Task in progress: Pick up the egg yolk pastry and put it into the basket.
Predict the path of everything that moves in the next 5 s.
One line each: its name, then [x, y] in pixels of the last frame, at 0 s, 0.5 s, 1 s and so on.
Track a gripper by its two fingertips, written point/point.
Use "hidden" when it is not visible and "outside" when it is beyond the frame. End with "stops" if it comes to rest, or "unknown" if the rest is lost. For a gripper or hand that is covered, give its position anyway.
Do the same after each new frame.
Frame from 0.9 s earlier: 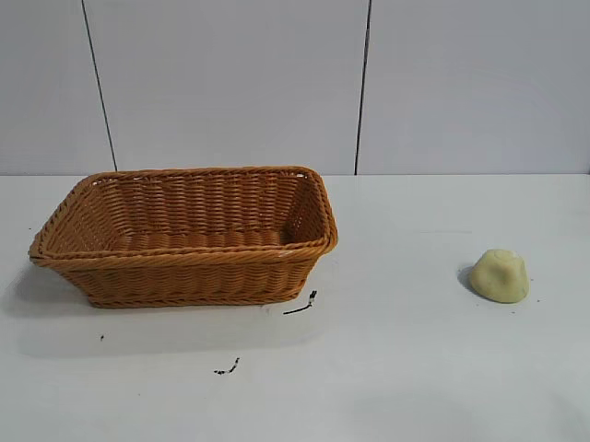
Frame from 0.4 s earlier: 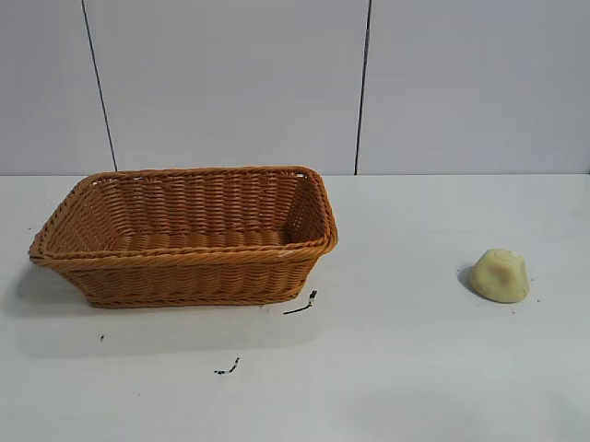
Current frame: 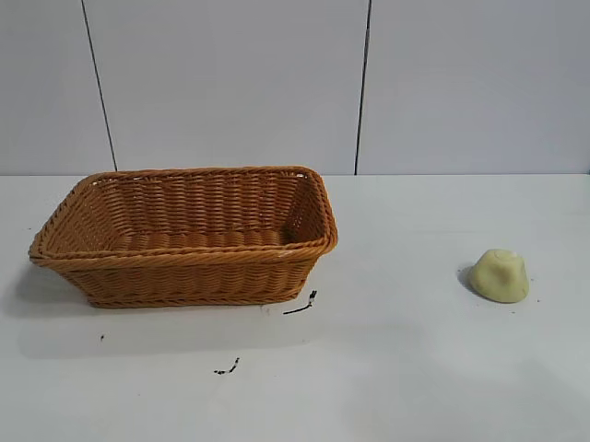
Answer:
pale yellow egg yolk pastry: [500, 276] [500, 276] [500, 276] [500, 276] [500, 276] [500, 276] [500, 275] [500, 261] [492, 154] [444, 75] [280, 93]
black robot gripper: outside outside outside outside [454, 239]/[539, 232] [450, 277]/[535, 269] [469, 289]/[526, 277] [486, 275]/[520, 260] [477, 168]/[514, 151] [428, 87]/[466, 71] [266, 108]/[302, 88]

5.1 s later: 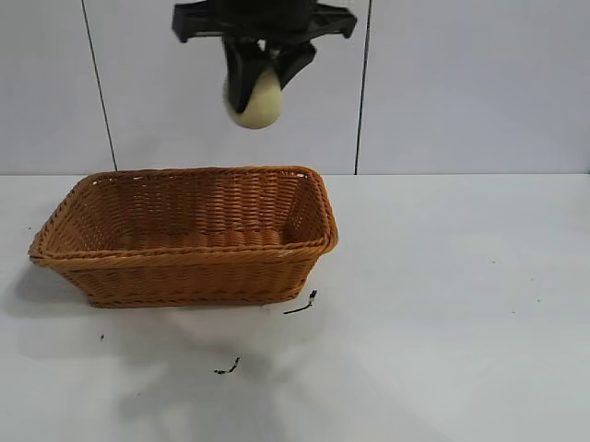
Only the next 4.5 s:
pale yellow egg yolk pastry: [253, 97] [216, 210] [212, 231] [211, 237] stops
black robot gripper: [239, 112]/[275, 92] [202, 223]/[233, 204] [174, 200]/[245, 180] [231, 138]/[307, 127] [391, 106]/[463, 104] [443, 91]/[518, 89] [513, 26]/[588, 26] outside outside outside

